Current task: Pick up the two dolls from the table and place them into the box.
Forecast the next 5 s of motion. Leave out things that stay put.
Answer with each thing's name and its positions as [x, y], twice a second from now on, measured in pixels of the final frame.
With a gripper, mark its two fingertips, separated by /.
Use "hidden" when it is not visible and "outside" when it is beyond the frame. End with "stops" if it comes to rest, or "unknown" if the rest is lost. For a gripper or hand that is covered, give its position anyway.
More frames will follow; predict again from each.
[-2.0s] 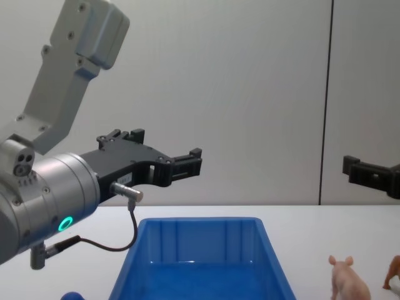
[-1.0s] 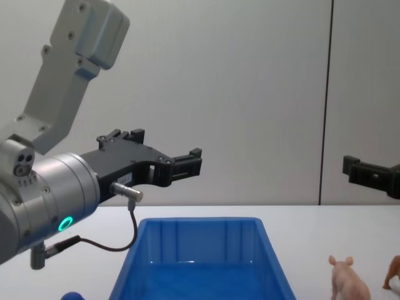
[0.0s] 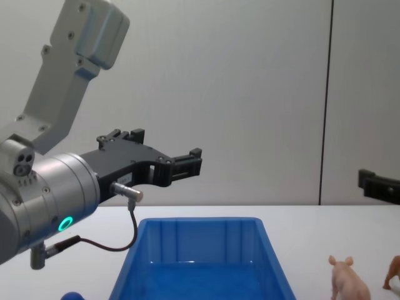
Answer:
brown toy lion: [396, 274] [396, 274] [396, 274] [396, 274] [396, 272] [390, 250] [359, 208] [276, 240] [202, 269] [171, 282] [171, 282]
right gripper: [365, 178]/[399, 174] [389, 212]/[399, 206] [396, 241]/[399, 235] [396, 261]/[399, 253] outside [395, 241]/[398, 236] [358, 194]/[381, 190] [294, 195]/[323, 190] [240, 198]/[276, 192] [236, 213]/[285, 203] [271, 223]/[325, 213]

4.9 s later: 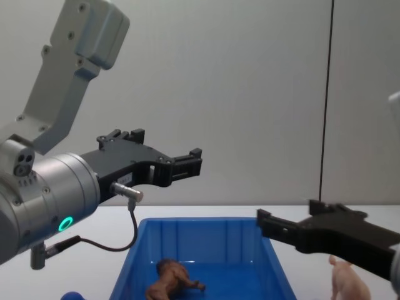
pink toy pig: [349, 284] [349, 284] [349, 284] [349, 284] [344, 282] [326, 241] [284, 233] [206, 272] [191, 292] stops
right gripper: [262, 217]/[316, 208] [303, 243]/[362, 233] [326, 273]/[387, 263] [327, 289]/[377, 281] [338, 289]/[366, 285] [319, 248]/[347, 243] [285, 214]/[316, 209] [229, 193]/[267, 187] [232, 200]/[285, 192] [273, 203]/[329, 196] [301, 205]/[360, 200]

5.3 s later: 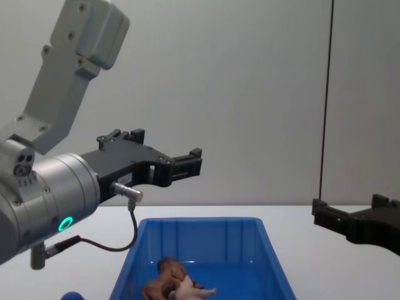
blue round toy: [72, 298] [72, 298] [72, 298] [72, 298] [72, 298] hidden [72, 298] [74, 293] [76, 286] [84, 282] [116, 285]
left gripper: [139, 135]/[196, 154] [135, 136]/[193, 155] [101, 154]/[160, 172] [68, 180]/[129, 198] [49, 215]/[109, 236] [36, 251]/[94, 274] [37, 277]/[90, 296] [46, 278]/[89, 294] [56, 274]/[87, 286] [72, 262]/[94, 272] [109, 224]/[134, 237]

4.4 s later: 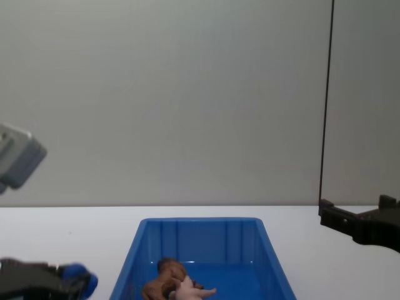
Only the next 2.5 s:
blue round toy: [78, 281] [110, 284] [141, 288] [166, 290] hidden hidden
left gripper: [64, 270]/[86, 279] [101, 232]/[126, 244] [138, 193]/[166, 209] [171, 162]/[202, 182] [184, 159]/[223, 186] [197, 156]/[243, 189]

